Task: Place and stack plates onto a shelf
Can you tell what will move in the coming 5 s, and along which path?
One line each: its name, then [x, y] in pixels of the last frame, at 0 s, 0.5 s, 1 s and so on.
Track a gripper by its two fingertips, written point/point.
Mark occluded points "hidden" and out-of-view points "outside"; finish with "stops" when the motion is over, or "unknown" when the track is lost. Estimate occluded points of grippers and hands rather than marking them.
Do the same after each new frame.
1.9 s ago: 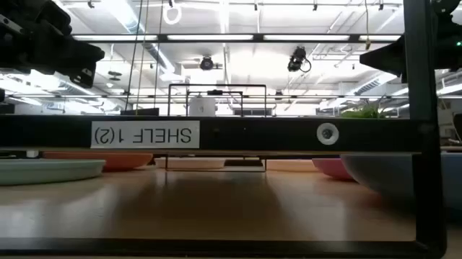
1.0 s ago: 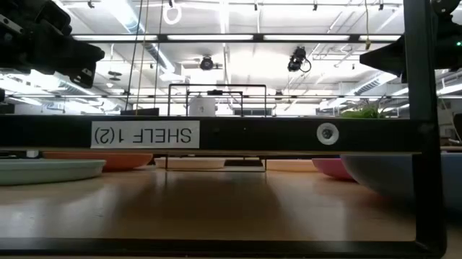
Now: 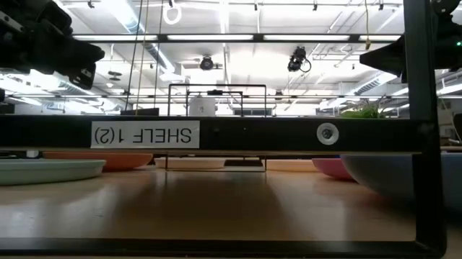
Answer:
peach plate: [293, 165] [293, 165] [293, 165] [293, 165] [293, 165] [293, 165] [296, 162] [290, 151] [265, 133] [240, 116] hidden
robot's left gripper: [102, 54]/[99, 51] [103, 34]/[100, 31] outside outside outside [110, 14]/[108, 12] [110, 14]/[108, 12] [110, 14]/[108, 12] [110, 14]/[108, 12] [110, 12]/[108, 10] [119, 35]/[118, 33]
robot's right gripper: [359, 58]/[359, 60] [361, 44]/[361, 46] [353, 56]/[354, 58] [332, 107]/[332, 108] [318, 138]/[319, 138] [316, 163]/[314, 158] [319, 170]/[318, 169] [309, 143]/[309, 143] [327, 100]/[326, 100] [278, 107]/[277, 107] [243, 139]/[241, 138]

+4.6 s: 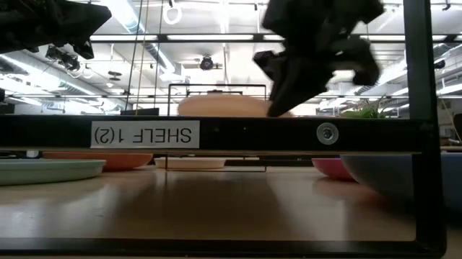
orange deep plate: [97, 159] [97, 159] [97, 159] [97, 159] [97, 159] [122, 111] [165, 33] [180, 34] [189, 56] [198, 77] [194, 88]
black metal shelf: [213, 135] [213, 135] [213, 135] [213, 135] [213, 135] [213, 135] [213, 135] [217, 135] [222, 136] [227, 136] [228, 136]
robot's left gripper: [110, 12]/[108, 10] [122, 45]/[121, 43] [127, 95]/[127, 94] [125, 132]/[127, 130] [113, 164]/[116, 166] [113, 126]/[113, 127] [157, 6]/[157, 5] [96, 3]/[94, 3] [74, 59]/[69, 60] [96, 55]/[74, 57] [67, 67]/[23, 64]
robot's right gripper: [266, 117]/[265, 117] [242, 136]/[239, 135] [273, 98]/[268, 98] [288, 109]/[284, 107] [299, 116]/[293, 114] [302, 115]/[296, 113] [324, 90]/[318, 89] [341, 87]/[337, 85] [340, 86]/[336, 84] stops

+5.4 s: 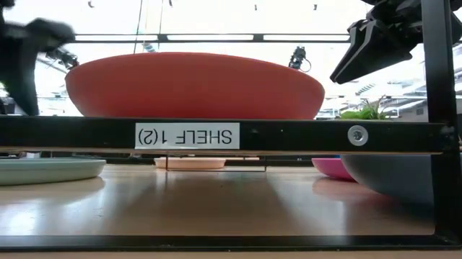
light green plate: [43, 171] [43, 171] [61, 170] [87, 96] hidden hidden hidden hidden hidden hidden hidden
robot's left gripper: [35, 118]/[3, 124] [40, 158]/[26, 163] [17, 174]/[16, 175] [49, 85]/[48, 85] [150, 89]/[149, 89] [190, 97]/[182, 97] [155, 93]/[142, 90] [146, 100]/[142, 102] [151, 124]/[151, 125] [158, 143]/[156, 148] [161, 152]/[155, 156]
robot's right gripper: [337, 82]/[332, 81] [336, 81]/[331, 79] [340, 96]/[335, 94] [340, 96]/[335, 94] [335, 91]/[331, 89] [334, 89]/[329, 87] [334, 87]/[329, 86] [278, 86]/[278, 86] [255, 121]/[256, 120] [271, 88]/[271, 89] [285, 76]/[283, 78]

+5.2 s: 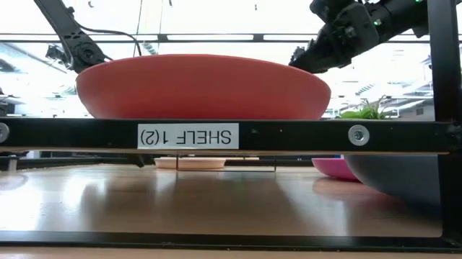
peach plate: [190, 163] [190, 163] [188, 163] [182, 163] [163, 163] hidden [188, 22] [202, 34] [216, 46] [224, 53] hidden
robot's left gripper: [151, 161]/[143, 165] [161, 153]/[155, 159] [162, 156]/[155, 162] [156, 161]/[152, 165] [147, 164]/[147, 165] [167, 91]/[167, 91] [164, 15]/[164, 15] outside [153, 43]/[152, 43] [188, 93]/[187, 94] [201, 102]/[193, 107]
robot's right gripper: [283, 71]/[281, 73] [283, 68]/[281, 71] [283, 65]/[281, 69] [286, 63]/[283, 66] [287, 65]/[284, 69] [288, 68]/[285, 70] [306, 64]/[303, 67] [330, 58]/[326, 62] [328, 57]/[324, 61] [321, 57]/[317, 62] [314, 62]/[311, 66]

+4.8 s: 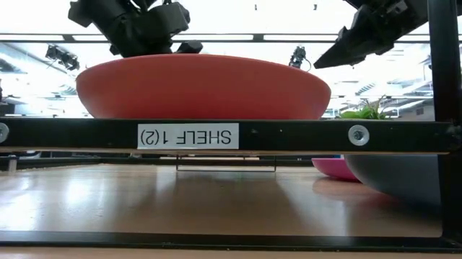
dark green deep plate: hidden hidden hidden hidden hidden hidden hidden hidden [41, 24] [108, 21] [151, 44]
robot's left gripper: [196, 107]/[192, 109] [203, 83]/[194, 88] [186, 100]/[179, 103] [149, 54]/[140, 45] outside outside outside outside [18, 42]/[18, 42] [96, 56]/[97, 55] [128, 95]/[130, 92]
robot's right gripper: [318, 61]/[314, 66] [290, 75]/[287, 77] [256, 115]/[257, 114] [267, 85]/[267, 86] [287, 81]/[284, 82] [284, 77]/[282, 78] [285, 76]/[281, 77] [286, 78]/[282, 79] [292, 76]/[289, 77] [292, 78]/[289, 78] [295, 79]/[291, 80]

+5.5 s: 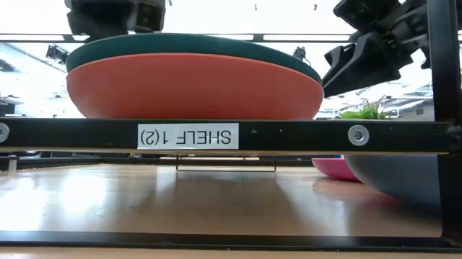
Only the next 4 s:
orange deep plate: [195, 89] [195, 89] [181, 89] stops
dark green deep plate: [193, 68] [193, 68] [180, 68] stops
robot's left gripper: [127, 88]/[127, 73] [102, 75]/[91, 62] [93, 85]/[81, 75] [102, 52]/[86, 43] [109, 39]/[95, 30] [137, 3]/outside outside [162, 27]/[157, 16] [152, 24]/[146, 13]
robot's right gripper: [321, 95]/[313, 96] [326, 118]/[314, 119] [302, 118]/[294, 119] [332, 100]/[323, 103] [370, 99]/[360, 101] [422, 115]/[407, 118] [424, 115]/[409, 117] [439, 126]/[418, 121] [417, 109]/[403, 108]

